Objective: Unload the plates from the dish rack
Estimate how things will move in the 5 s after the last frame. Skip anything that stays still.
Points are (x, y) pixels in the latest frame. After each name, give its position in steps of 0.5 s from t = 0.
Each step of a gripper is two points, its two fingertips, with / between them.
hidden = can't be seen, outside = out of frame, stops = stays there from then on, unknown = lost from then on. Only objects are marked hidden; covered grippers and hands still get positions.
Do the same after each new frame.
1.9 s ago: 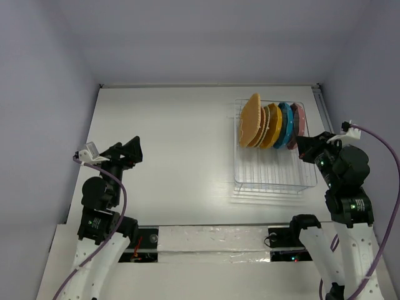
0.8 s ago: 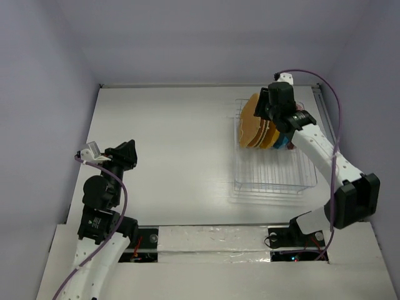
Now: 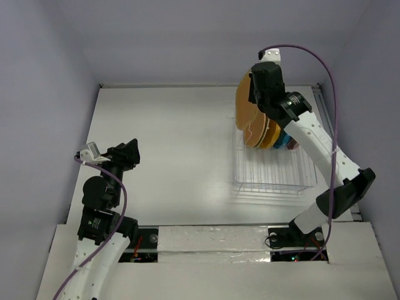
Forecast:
square woven plate: (247, 100) (178, 100) (165, 122) (157, 136) stops
right gripper: (251, 100)/(255, 101) (190, 92)/(193, 96) (172, 115)/(181, 118) (164, 131)/(176, 133) (219, 124)/(228, 126) (252, 122)/(259, 124) (251, 122)/(259, 124) (252, 121)/(259, 123) stops

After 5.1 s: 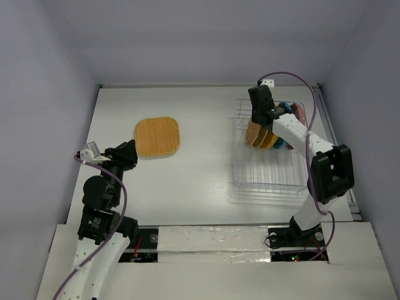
round orange woven plate: (254, 126) (247, 112) (200, 104) (156, 128) (156, 137) stops
round green-rimmed woven plate: (261, 127) (261, 127) (261, 127) (261, 127) (261, 127) (261, 127) (261, 127) (261, 127) (261, 127) (261, 127) (265, 117)
right gripper: (256, 122)/(259, 124) (250, 106)/(253, 108) (211, 97)/(214, 100) (166, 120)/(170, 124) (161, 124)/(173, 128) (188, 115)/(192, 119) (261, 126)/(269, 127) (261, 128)/(268, 129) (261, 128)/(268, 130) (261, 131)/(266, 133) (265, 122)/(269, 124)

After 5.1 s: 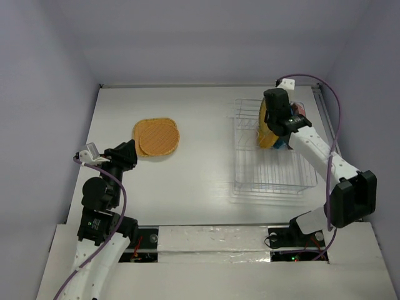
round green-rimmed woven plate: (266, 116) (221, 94) (161, 125) (160, 136) stops
yellow dotted plate: (270, 126) (270, 126) (270, 126) (270, 126) (270, 126) (270, 126) (270, 126) (270, 125) (270, 122) (264, 119) (203, 144)
right gripper: (266, 121)/(269, 122) (230, 100)/(233, 104) (171, 127)/(174, 129) (170, 136)/(175, 138) (173, 133)/(185, 136) (249, 126)/(258, 129) (261, 132)/(269, 134) (264, 131)/(271, 133) (267, 126)/(272, 127) (265, 122)/(269, 124) (213, 140)/(216, 143)

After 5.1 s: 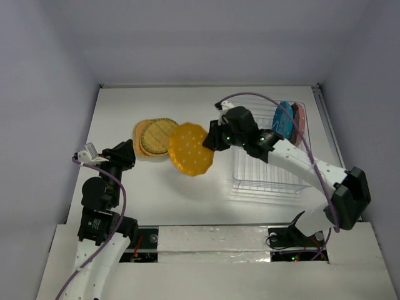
yellow dotted plate: (191, 149) (187, 174) (187, 172) (190, 173) stops
blue dotted plate: (283, 124) (283, 124) (283, 124) (283, 124) (283, 124) (283, 124) (283, 124) (284, 124) (286, 121) (284, 116) (250, 124)
right gripper: (202, 144)/(206, 147) (196, 166)/(200, 168) (196, 166)/(200, 168) (200, 170)/(207, 171) (214, 163)/(222, 163) (244, 139)/(251, 141) (272, 131)/(280, 133) (274, 123)/(280, 125) (277, 118)/(281, 120) (283, 118)/(286, 120) (263, 129)/(266, 132)

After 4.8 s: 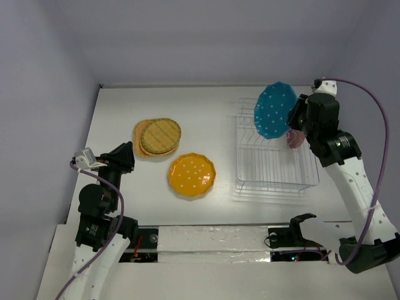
blue dotted plate: (276, 110) (201, 151) (193, 164) (192, 169) stops
pink dotted plate: (298, 125) (298, 125) (298, 125) (298, 125) (299, 125) (299, 125) (299, 125) (299, 125) (299, 123) (295, 111) (239, 115)
right gripper: (287, 121)/(290, 124) (216, 146)/(219, 148) (207, 159)/(211, 161) (206, 161)/(213, 163) (209, 157)/(221, 159) (252, 132)/(260, 136) (279, 129)/(288, 132) (275, 124)/(284, 125) (277, 122)/(283, 123) (289, 118)/(293, 120) (258, 123)/(262, 126)

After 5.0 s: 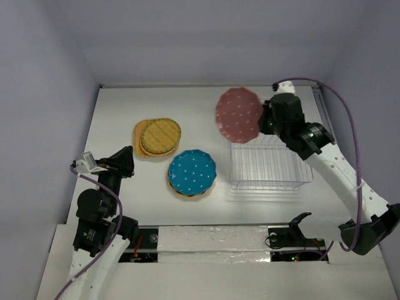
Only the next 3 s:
pink dotted plate: (239, 115) (191, 165) (189, 166) (191, 169) stops
white wire dish rack: (269, 143) (269, 143) (269, 143) (270, 143) (276, 142) (280, 141) (280, 141)
left gripper: (131, 146)/(127, 147) (133, 146)/(129, 146) (133, 146)/(129, 146) (133, 145)/(128, 146) (135, 144)/(123, 147) (138, 139)/(117, 145) (136, 135)/(114, 141)
right gripper: (259, 122)/(262, 126) (209, 161)/(213, 163) (208, 164)/(211, 165) (212, 163)/(222, 163) (227, 149)/(240, 142) (266, 130)/(282, 122) (307, 126)/(324, 127)

